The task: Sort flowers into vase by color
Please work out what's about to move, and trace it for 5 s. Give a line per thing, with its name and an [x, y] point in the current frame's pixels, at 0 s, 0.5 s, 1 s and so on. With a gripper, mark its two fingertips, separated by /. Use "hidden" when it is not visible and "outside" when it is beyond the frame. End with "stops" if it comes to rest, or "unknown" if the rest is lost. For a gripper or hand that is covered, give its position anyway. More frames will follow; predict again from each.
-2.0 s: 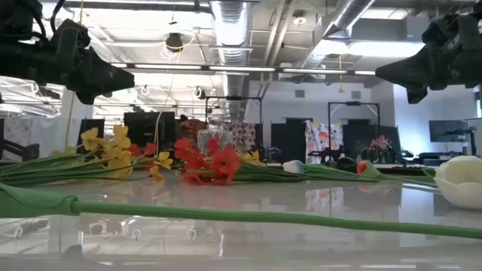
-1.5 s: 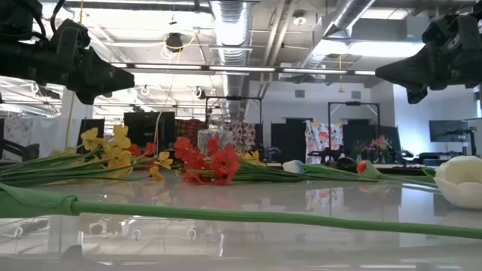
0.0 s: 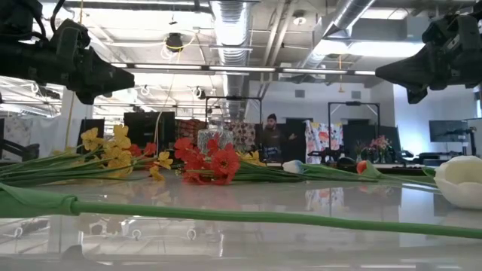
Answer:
large red flower bunch: [227, 165] [227, 165] [227, 165] [227, 165] [227, 165] [227, 165] [227, 165] [244, 86] [260, 8] hidden hidden
robot's left gripper: [133, 84]/[133, 79] [133, 85]/[133, 77] [135, 80]/[136, 68] [152, 31]/[153, 19] [155, 62]/[156, 55] [146, 79]/[149, 73] [150, 73]/[151, 67] [140, 63]/[139, 54] [136, 55]/[135, 48] [140, 50]/[139, 44] [143, 45]/[143, 38]
robot's right gripper: [376, 75]/[376, 76] [376, 75]/[376, 76] [375, 71]/[375, 72] [378, 11]/[377, 14] [312, 39]/[313, 43] [300, 118]/[295, 123] [303, 174]/[297, 172] [314, 177]/[313, 177] outside/[375, 0] outside outside

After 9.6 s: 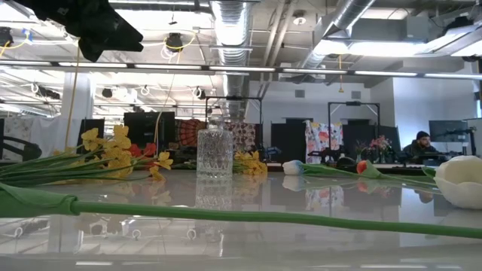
robot's left gripper: [143, 46]/[143, 38] [143, 46]/[143, 38] [143, 46]/[143, 38] [143, 46]/[143, 38] [143, 52]/[145, 45] [149, 77]/[152, 71] [116, 114]/[122, 112] [110, 158]/[117, 159] [109, 175]/[116, 177] [127, 147]/[128, 147] [173, 5]/[173, 5]

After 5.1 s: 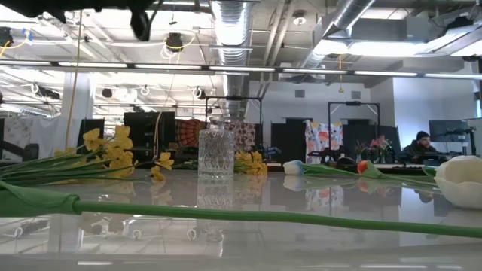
robot's left gripper: outside outside outside outside outside [195, 6]/outside [195, 9]/outside [196, 4]/outside [197, 2]/outside [197, 4]/outside [195, 12]/outside

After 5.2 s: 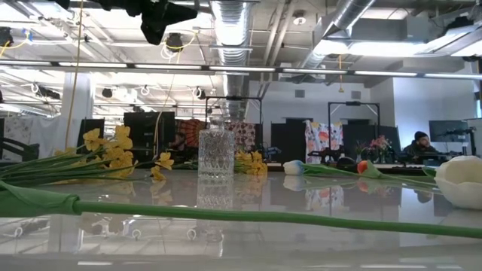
robot's left gripper: [195, 12]/outside [197, 4]/outside [198, 2]/outside [198, 1]/outside [197, 5]/outside [197, 6]/outside [197, 5]/outside stops

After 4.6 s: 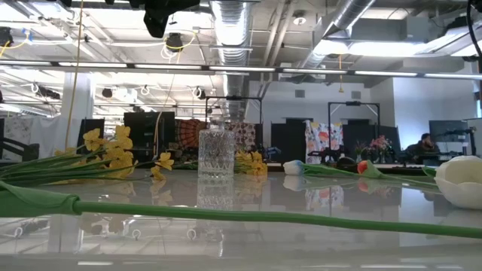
robot's left gripper: outside [198, 1]/outside [198, 1]/outside [198, 2]/outside [194, 18]/[190, 3] [187, 35]/[184, 22] [186, 34]/[182, 21] [179, 33]/[172, 18] [181, 31]/[174, 17] [183, 28]/[178, 14] [178, 38]/[173, 25]
robot's right gripper: outside outside outside outside outside outside outside outside outside [363, 26]/[364, 27] [365, 98]/[370, 100]

